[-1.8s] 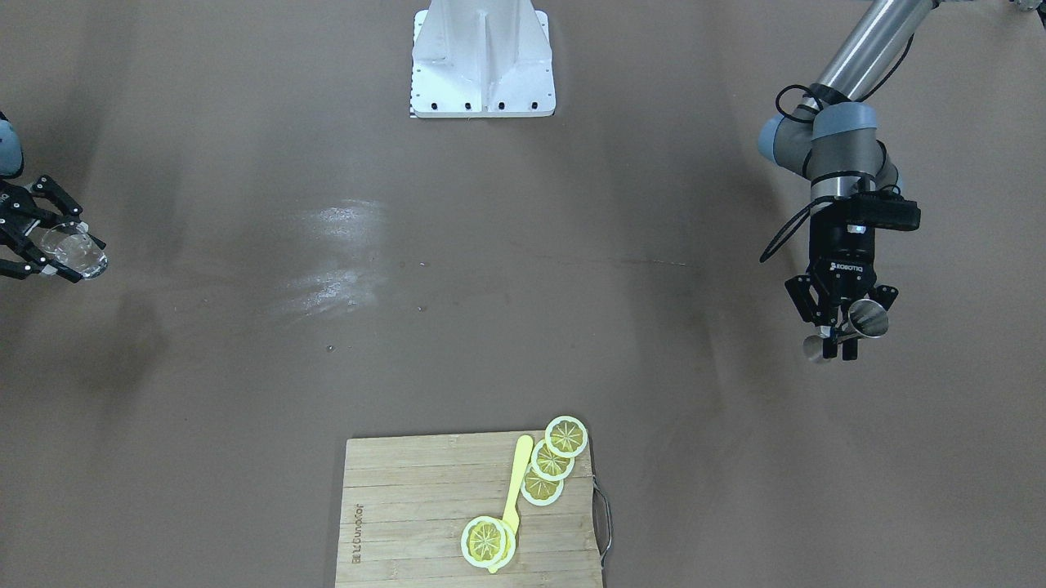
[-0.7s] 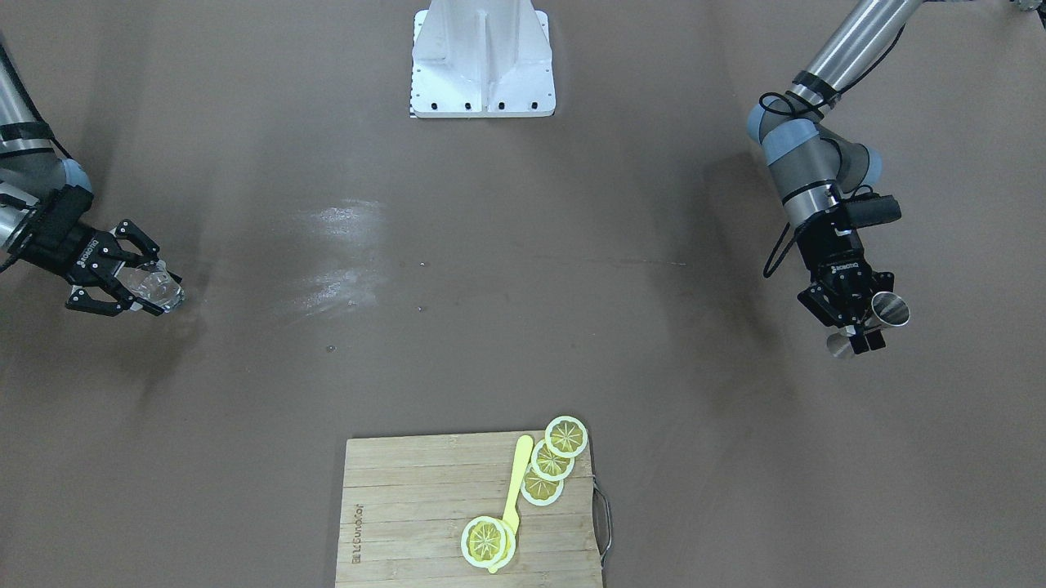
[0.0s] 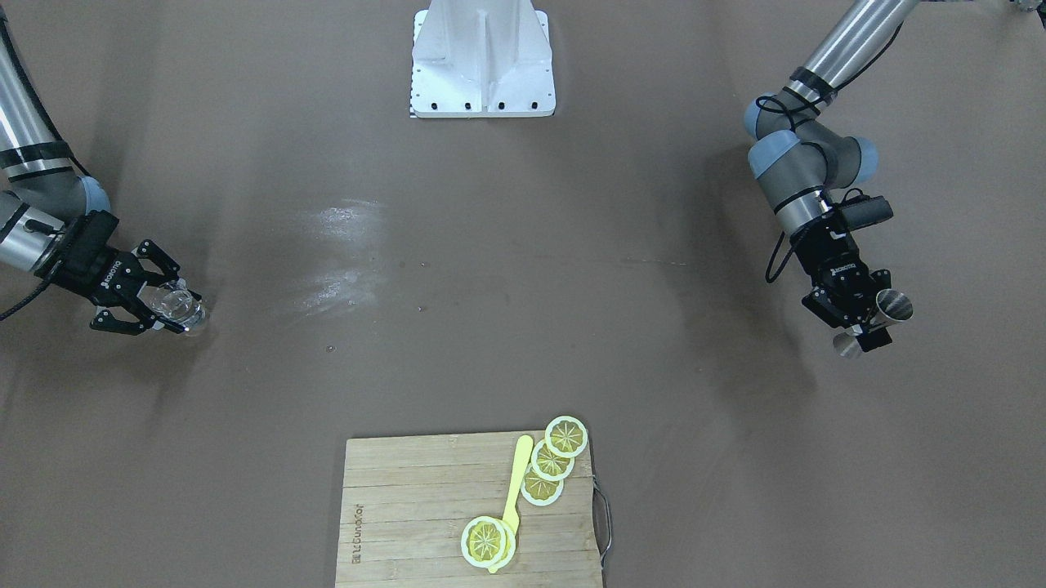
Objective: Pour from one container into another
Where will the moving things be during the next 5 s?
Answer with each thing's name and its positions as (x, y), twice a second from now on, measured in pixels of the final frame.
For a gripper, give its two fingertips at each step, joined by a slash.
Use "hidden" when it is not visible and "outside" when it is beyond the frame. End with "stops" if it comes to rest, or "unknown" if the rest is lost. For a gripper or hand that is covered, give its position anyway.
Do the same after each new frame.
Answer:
small clear glass cup: (180, 307) (187, 310) (192, 310) (196, 311) stops
steel double-cone jigger: (873, 323) (873, 319) (875, 316) (868, 313) (857, 311) (851, 312) (848, 314) stops
robot's left gripper: (884, 345)/(872, 349) (886, 341)/(874, 346) (890, 337)/(879, 342) (880, 332)/(870, 337) (871, 329)/(860, 335) (864, 330)/(853, 336) (863, 332)/(852, 338) (859, 333)/(848, 338) (858, 333)/(847, 339) stops
robot's right gripper: (197, 301)/(183, 328) (206, 305)/(192, 332) (209, 305)/(196, 332) (214, 305)/(200, 332) (216, 305)/(202, 332) (216, 291)/(191, 339) (222, 283)/(195, 335) (216, 276)/(187, 330) (171, 282)/(132, 341) (110, 298)/(53, 353) (20, 314)/outside

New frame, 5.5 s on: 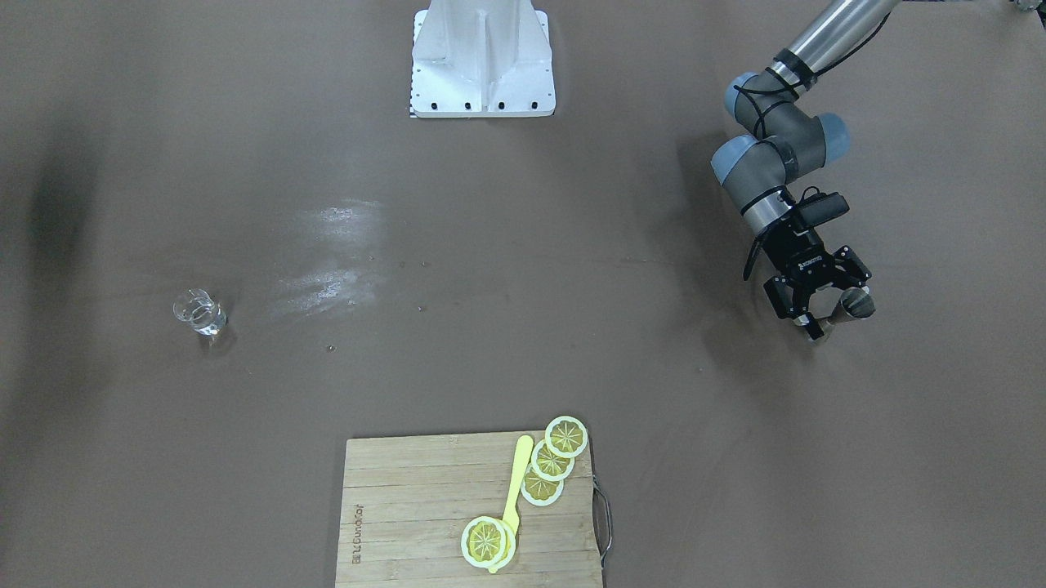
robot's left gripper: (868, 314)/(821, 336) (857, 294)/(808, 312) (864, 257)/(812, 272) (867, 227)/(807, 243) (860, 222)/(791, 237) (874, 253)/(795, 258) (916, 306)/(836, 296) (993, 327)/(916, 305) outside/(1001, 287) outside outside

